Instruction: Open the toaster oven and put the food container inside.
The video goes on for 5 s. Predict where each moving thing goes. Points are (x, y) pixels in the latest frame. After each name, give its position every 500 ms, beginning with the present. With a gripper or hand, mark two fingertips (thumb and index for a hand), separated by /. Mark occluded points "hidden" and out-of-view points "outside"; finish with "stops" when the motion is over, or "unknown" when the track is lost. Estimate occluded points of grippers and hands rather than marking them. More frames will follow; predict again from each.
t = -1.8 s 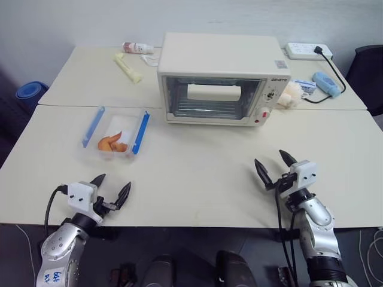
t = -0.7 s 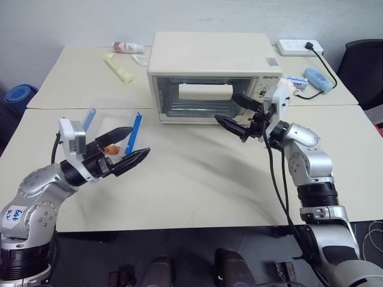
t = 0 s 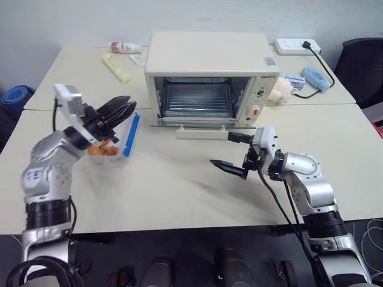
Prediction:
toaster oven glass door: (202, 127) (204, 137) (202, 143) (203, 143) (205, 143) (204, 143) (204, 143) (206, 144) (207, 144) (208, 144) (205, 143)
clear food container with blue clips: (105, 135) (109, 134) (109, 134) (111, 133) (113, 132) (111, 132) (107, 136) (114, 141) (162, 134) (209, 127) (204, 132)
left gripper: (130, 96)/(136, 102) (159, 124)/(162, 128) (166, 144)/(170, 148) (107, 172)/(124, 174) (84, 167)/(96, 169) (101, 150)/(103, 153) (89, 148)/(92, 152) (84, 140)/(87, 146) (129, 128)/(132, 133) (175, 116)/(177, 121) (152, 123)/(159, 128)
right gripper: (209, 160)/(220, 135) (237, 179)/(250, 155) (245, 174)/(258, 147) (235, 161)/(247, 130) (228, 161)/(239, 130) (229, 168)/(240, 137) (230, 172)/(241, 142) (234, 174)/(246, 144) (244, 178)/(260, 151) (254, 183)/(274, 157) (251, 180)/(268, 156)

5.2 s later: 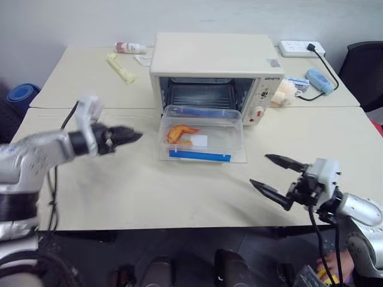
toaster oven glass door: (203, 143) (206, 143) (205, 143) (201, 143) (201, 143) (200, 143) (200, 143) (200, 143) (200, 143) (202, 107) (204, 98)
clear food container with blue clips: (202, 132) (206, 132) (207, 106) (203, 96) stops
left gripper: (134, 129)/(143, 135) (177, 160)/(178, 162) (180, 129)/(181, 131) (177, 111)/(178, 113) (139, 148)/(148, 161) (131, 149)/(139, 178) (113, 130)/(129, 151) (100, 143)/(119, 162) (122, 146)/(136, 171) (124, 124)/(136, 147) (113, 139)/(129, 160)
right gripper: (250, 179)/(264, 155) (224, 165)/(224, 162) (220, 133)/(221, 130) (216, 112)/(217, 110) (245, 141)/(247, 139) (244, 163)/(245, 160) (254, 104)/(256, 101) (262, 123)/(264, 121) (247, 164)/(248, 161) (257, 105)/(259, 102) (251, 128)/(255, 120)
human hand: (317, 262)/(320, 279) (318, 258)/(321, 272) outside (314, 280)/(317, 285) (317, 262)/(312, 282) (311, 268)/(311, 282) (312, 270)/(311, 282) (309, 265)/(314, 281) (307, 265)/(318, 276) outside (317, 270)/(315, 263)

